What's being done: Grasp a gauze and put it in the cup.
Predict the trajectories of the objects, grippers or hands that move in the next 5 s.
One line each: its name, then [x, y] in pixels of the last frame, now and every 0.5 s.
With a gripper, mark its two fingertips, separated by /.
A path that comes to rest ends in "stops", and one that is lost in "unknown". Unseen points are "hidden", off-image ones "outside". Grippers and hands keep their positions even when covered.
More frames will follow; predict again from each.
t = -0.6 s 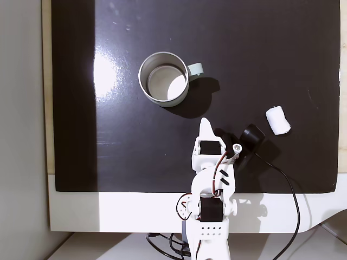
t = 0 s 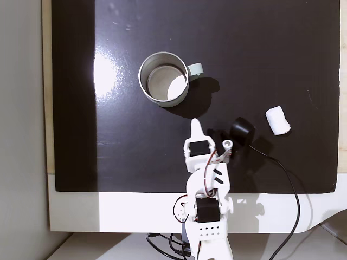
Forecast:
white gauze roll: [278, 120] [278, 120] [278, 120] [278, 120] [278, 120] [278, 120] [278, 120] [275, 123] [270, 128] [279, 117] [279, 101]
gripper: [197, 119]/[197, 119] [196, 121]/[196, 121] [210, 117]/[210, 117] [250, 123]/[262, 111] [269, 131]/[289, 116] [272, 131]/[294, 113] [268, 131]/[287, 115] [267, 134]/[279, 124] [267, 134]/[271, 130] [277, 124]/[281, 121] [279, 107]/[284, 103]

